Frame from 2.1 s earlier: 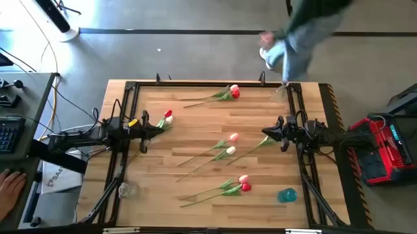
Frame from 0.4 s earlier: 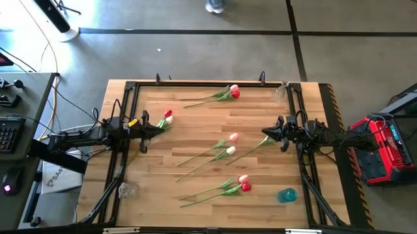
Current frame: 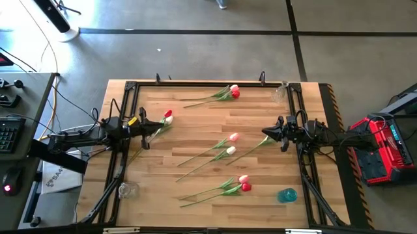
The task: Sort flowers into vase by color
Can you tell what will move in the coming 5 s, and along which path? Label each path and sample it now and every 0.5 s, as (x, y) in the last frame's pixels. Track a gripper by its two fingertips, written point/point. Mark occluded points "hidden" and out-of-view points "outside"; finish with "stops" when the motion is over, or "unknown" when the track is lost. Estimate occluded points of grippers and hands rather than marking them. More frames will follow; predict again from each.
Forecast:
robot's left gripper: (164, 125)/(164, 125) (163, 123)/(163, 123) (163, 121)/(163, 121) (164, 122)/(164, 123) (171, 123)/(172, 126) (171, 121)/(172, 124) (169, 125)/(171, 128) (173, 130)/(175, 133) (176, 125)/(178, 128) (177, 125)/(179, 128) (180, 124)/(182, 127)
robot's right gripper: (262, 131)/(262, 131) (262, 131)/(262, 131) (267, 114)/(267, 114) (266, 104)/(266, 104) (243, 119)/(245, 121) (248, 129)/(253, 129) (254, 145)/(260, 144) (250, 146)/(256, 144) (243, 134)/(249, 133) (252, 130)/(258, 128) (250, 121)/(253, 118)

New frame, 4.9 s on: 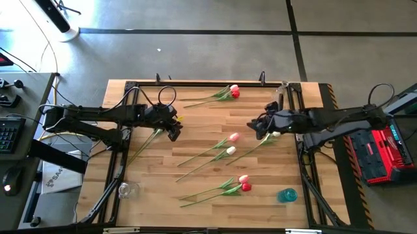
robot's left gripper: (180, 124)/(182, 127) (180, 124)/(182, 127) (178, 123)/(180, 126) (177, 125)/(179, 127) (180, 126)/(182, 129) (178, 127)/(180, 130) (165, 126)/(168, 129) (159, 129)/(162, 133) (158, 129)/(162, 133) (155, 131)/(158, 134) (157, 134)/(160, 136)
robot's right gripper: (247, 123)/(251, 120) (259, 117)/(261, 116) (259, 127)/(262, 127) (258, 133)/(261, 133) (264, 136)/(268, 137) (254, 142)/(257, 143) (235, 141)/(238, 141) (241, 129)/(243, 129) (260, 112)/(260, 112) (284, 106)/(284, 106) (296, 101)/(296, 101)

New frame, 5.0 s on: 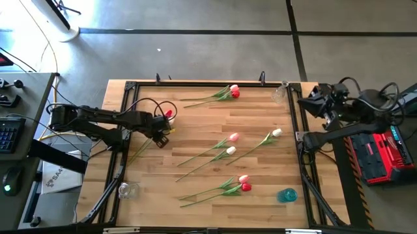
white tulip: (153, 139) (153, 139) (155, 139) (157, 140) (159, 138) (163, 135) (164, 135) (163, 138) (162, 140) (162, 146) (151, 154)
robot's left gripper: (157, 134)/(160, 136) (158, 135)/(160, 137) (160, 136)/(160, 136) (163, 137)/(163, 137) (165, 136)/(165, 136) (168, 132)/(168, 132) (172, 131)/(172, 131) (168, 134)/(168, 134) (166, 141)/(166, 141) (165, 149)/(165, 149) (157, 155)/(157, 155)
robot's right gripper: (296, 101)/(296, 101) (298, 102)/(298, 102) (286, 96)/(286, 96) (266, 109)/(266, 109) stops

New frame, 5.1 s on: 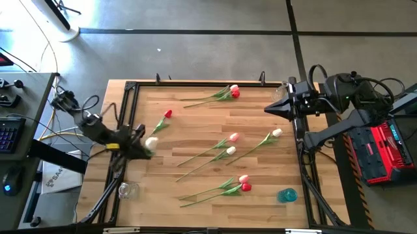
white tulip: (148, 155) (119, 161) (109, 168) (113, 177) (116, 182) (120, 187) (123, 186) (126, 185) stops
robot's left gripper: (150, 159)/(150, 159) (115, 167)/(115, 167) (110, 175)/(110, 175) (115, 182)/(115, 182) (119, 187)/(119, 187) (120, 192)/(119, 192) (125, 190)/(119, 193) (123, 189)/(115, 193) (121, 185)/(114, 189) (123, 172)/(116, 177) (133, 152)/(128, 158)

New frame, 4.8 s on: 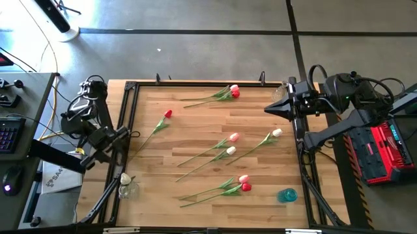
robot's left gripper: (128, 160)/(123, 166) (138, 144)/(135, 151) (158, 149)/(156, 156) (186, 149)/(184, 156) (203, 152)/(202, 158) (206, 152)/(205, 158) (207, 152)/(207, 158) (207, 154)/(207, 159) (207, 155)/(207, 161) (210, 157)/(210, 162) (212, 157)/(212, 162)
robot's right gripper: (265, 111)/(265, 111) (265, 111)/(265, 111) (265, 111)/(265, 111) (265, 111)/(265, 111) (265, 111)/(265, 111) (264, 110)/(264, 110) (256, 106)/(256, 106) (251, 111)/(251, 111) (251, 127)/(251, 127) (253, 139)/(257, 136) (254, 142)/(260, 140)

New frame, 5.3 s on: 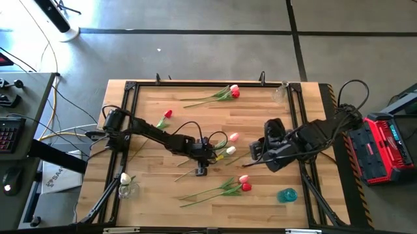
white tulip: (209, 162) (208, 161) (213, 150) (214, 146) (214, 143) (213, 142) (209, 147) (205, 151) (204, 151) (201, 148) (196, 142)
robot's left gripper: (211, 159)/(211, 164) (211, 161)/(211, 161) (215, 151)/(215, 151) (215, 136)/(215, 136) (212, 143)/(212, 143) (212, 144)/(212, 144) (210, 146)/(209, 149) (203, 157)/(201, 162) (204, 155)/(202, 160) (205, 155)/(205, 156) (190, 141)/(190, 141)
robot's right gripper: (255, 144)/(259, 142) (254, 146)/(255, 146) (250, 152)/(250, 152) (234, 154)/(237, 153) (207, 144)/(216, 138) (211, 139)/(214, 137) (209, 139)/(209, 139) (202, 151)/(202, 151) (202, 152)/(202, 152) (202, 150)/(202, 149) (208, 135)/(213, 129)

